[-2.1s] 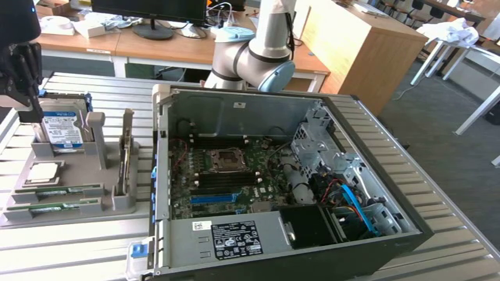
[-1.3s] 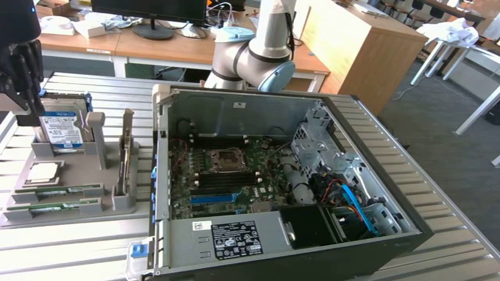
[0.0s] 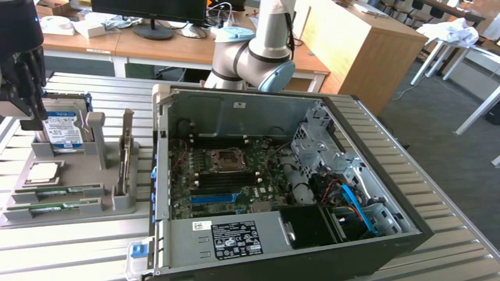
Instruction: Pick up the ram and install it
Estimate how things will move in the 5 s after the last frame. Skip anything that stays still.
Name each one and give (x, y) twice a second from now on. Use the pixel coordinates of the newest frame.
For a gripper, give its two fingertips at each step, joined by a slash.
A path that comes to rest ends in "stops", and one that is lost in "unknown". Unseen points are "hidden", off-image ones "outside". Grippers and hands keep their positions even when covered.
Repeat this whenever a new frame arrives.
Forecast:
gripper: (39, 120)/(35, 129) (41, 122)/(37, 131) (41, 124)/(38, 133) (42, 126)/(38, 135) (43, 128)/(39, 137) (44, 131)/(40, 140) (45, 133)/(41, 142) (45, 135)/(42, 144) (46, 137)/(43, 146) (47, 139)/(44, 148) (48, 141)/(44, 150)

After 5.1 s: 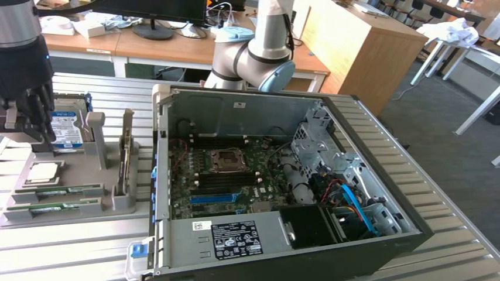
gripper: (48, 141)/(44, 150) (48, 143)/(45, 152) (50, 147)/(47, 156) (51, 150)/(48, 158) (52, 152)/(48, 161) (52, 154)/(49, 163) (53, 156)/(50, 164) (54, 157)/(51, 166) (54, 159)/(51, 168) (55, 162)/(52, 170) (56, 163)/(53, 172)

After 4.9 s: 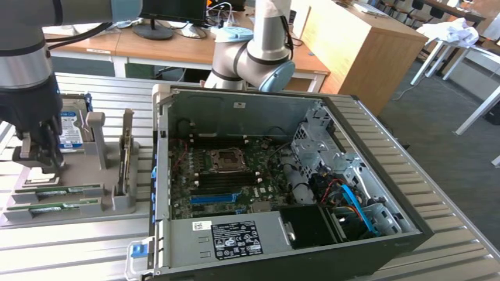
gripper: (56, 163)/(53, 172) (56, 165)/(54, 174) (57, 167)/(54, 176) (58, 169)/(55, 178) (59, 172)/(56, 181) (60, 174)/(57, 183) (61, 176)/(58, 185) (61, 177)/(58, 185) (61, 177)/(58, 186) (60, 179)/(57, 188) (59, 182)/(56, 191)

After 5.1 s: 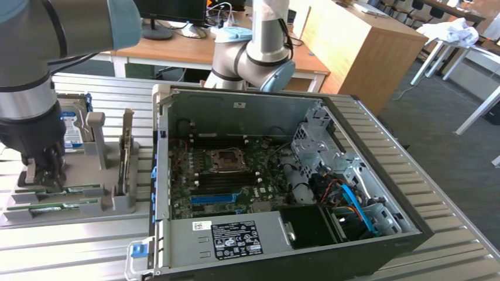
gripper: (59, 182)/(56, 192) (58, 185)/(55, 195) (57, 188)/(54, 198) (56, 190)/(53, 200) (55, 191)/(53, 201) (56, 192)/(53, 202) (57, 194)/(54, 203) (57, 195)/(55, 205) stops

